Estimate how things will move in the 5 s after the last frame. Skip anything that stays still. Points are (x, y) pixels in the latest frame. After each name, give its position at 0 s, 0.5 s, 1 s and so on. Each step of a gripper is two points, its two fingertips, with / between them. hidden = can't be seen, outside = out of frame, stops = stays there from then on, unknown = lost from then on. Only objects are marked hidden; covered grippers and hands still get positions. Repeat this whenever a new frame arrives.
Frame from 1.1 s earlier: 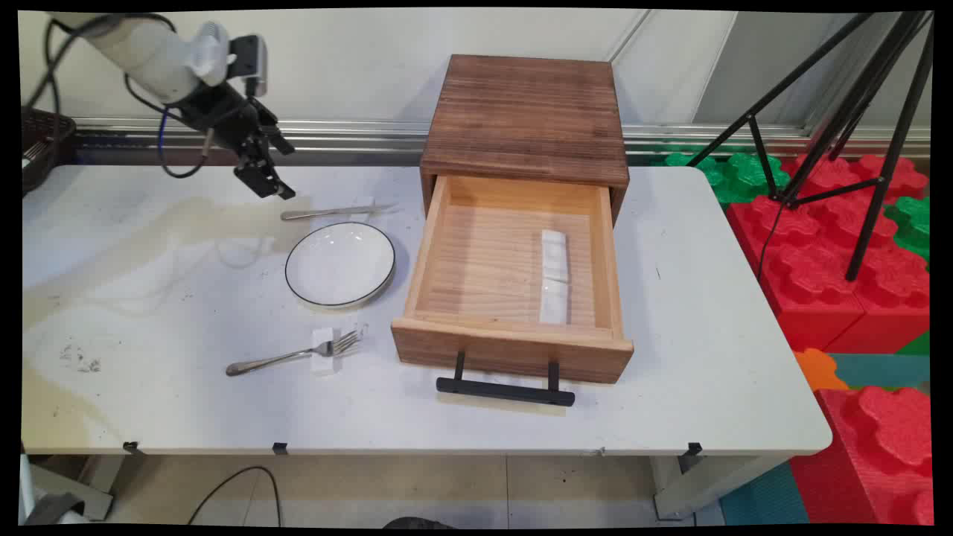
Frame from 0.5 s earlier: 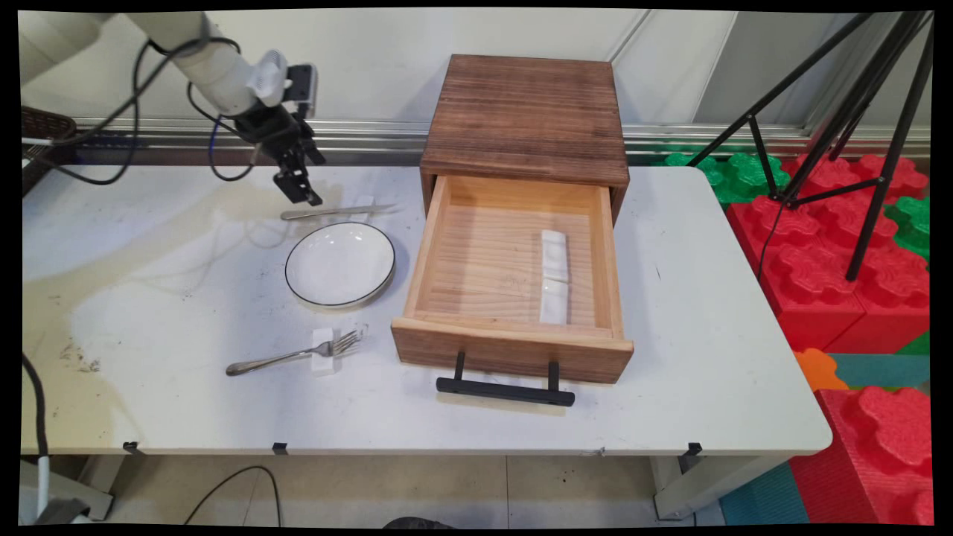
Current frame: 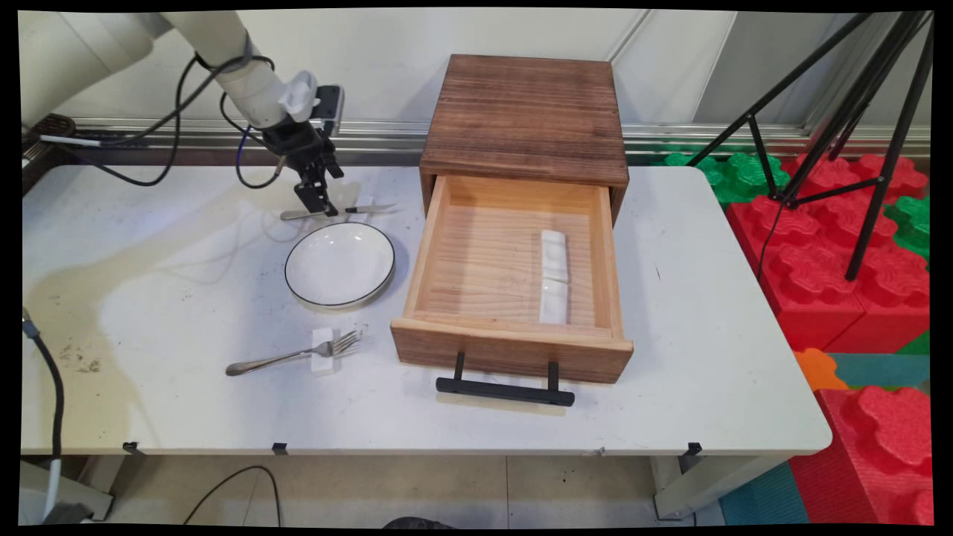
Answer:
silver table knife: (340, 211) (340, 211) (340, 211) (336, 202) (333, 194) (328, 179) (321, 154) (322, 131) (341, 113) (368, 105) (409, 118)
black robot gripper: (332, 213)/(338, 174) (340, 217)/(347, 182) (341, 219)/(347, 188) (339, 209)/(344, 187) (338, 199)/(340, 186) (334, 184)/(336, 178) (327, 158)/(328, 152) (328, 136)/(329, 130) (346, 120)/(348, 113) (372, 113)/(374, 105) (412, 127)/(413, 118)

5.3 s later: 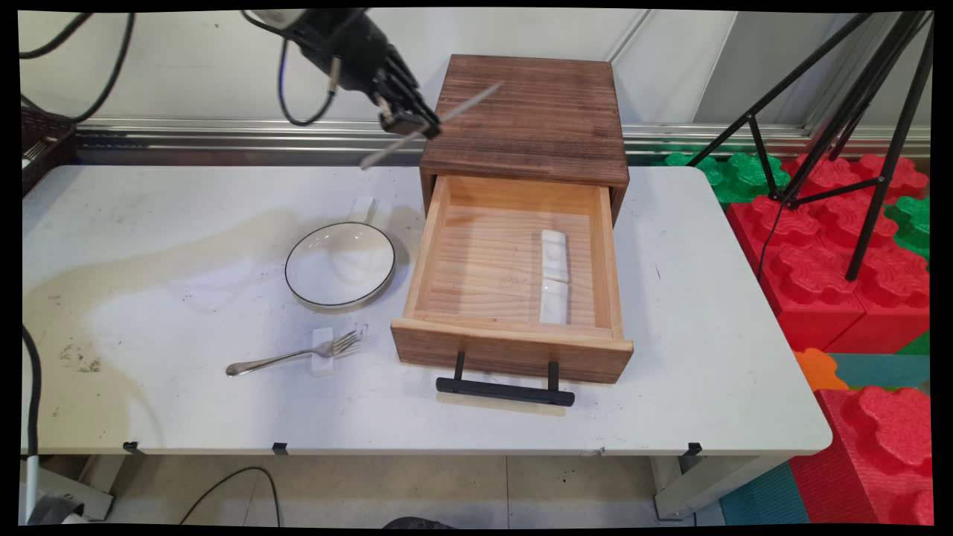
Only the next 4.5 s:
silver table knife: (430, 125) (479, 149) (513, 169) (528, 191) (531, 209) (532, 227) (529, 236) (520, 244) (522, 249) (524, 254)
black robot gripper: (433, 134)/(435, 125) (481, 156)/(482, 147) (514, 177)/(516, 168) (529, 198)/(531, 191) (532, 217)/(534, 209) (533, 234)/(534, 227) (531, 242)/(532, 234) (523, 250)/(525, 242) (525, 255)/(527, 248) (529, 265)/(531, 235)

